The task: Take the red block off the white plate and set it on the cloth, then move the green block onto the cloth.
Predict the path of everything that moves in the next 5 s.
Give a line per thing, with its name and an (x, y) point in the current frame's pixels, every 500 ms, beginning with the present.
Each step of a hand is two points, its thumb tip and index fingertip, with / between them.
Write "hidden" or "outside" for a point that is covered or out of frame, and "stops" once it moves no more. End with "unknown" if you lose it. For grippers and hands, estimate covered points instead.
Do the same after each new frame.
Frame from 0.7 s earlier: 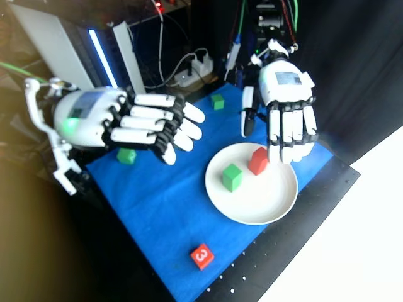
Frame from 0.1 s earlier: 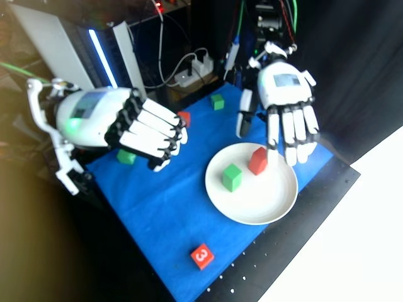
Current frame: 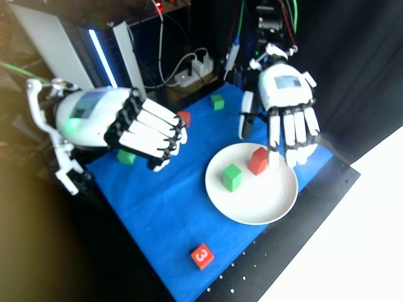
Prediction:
red rectangular block: (258, 161) (258, 161) (258, 160) (259, 149) (256, 120) (241, 109) (227, 110) (218, 123) stops
left hand: (160, 125)/(184, 141) (160, 125)/(183, 142) (160, 126)/(183, 142) (160, 126)/(184, 142) (161, 126)/(184, 142) (161, 126)/(186, 141) (162, 125)/(188, 140) (162, 125)/(187, 140) (176, 129)/(202, 143) (207, 141)/(233, 150) (216, 152)/(239, 160)
right hand: (242, 138)/(274, 166) (244, 145)/(268, 172) (248, 150)/(264, 173) (255, 139)/(264, 157) (252, 108)/(259, 126) (238, 99)/(244, 115) (224, 99)/(230, 116) (218, 103)/(237, 125) (232, 99)/(266, 119) (253, 101)/(296, 112) (255, 101)/(297, 112)

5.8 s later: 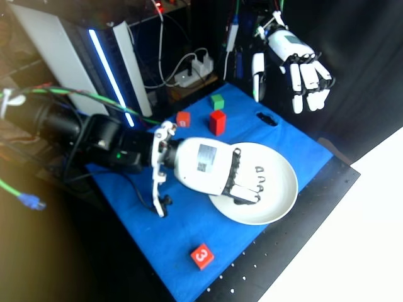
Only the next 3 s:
green rectangular block: hidden hidden hidden hidden (187, 147) (172, 145) (166, 158)
left hand: (229, 169)/(247, 174) (228, 163)/(247, 169) (227, 157)/(247, 164) (211, 140)/(230, 148) (179, 140)/(196, 146) (166, 138)/(180, 144) (164, 134)/(187, 136)
right hand: (258, 101)/(298, 112) (259, 101)/(298, 111) (261, 101)/(298, 111) (259, 98)/(297, 106) (260, 94)/(296, 103) (258, 91)/(297, 99) (258, 90)/(297, 99)

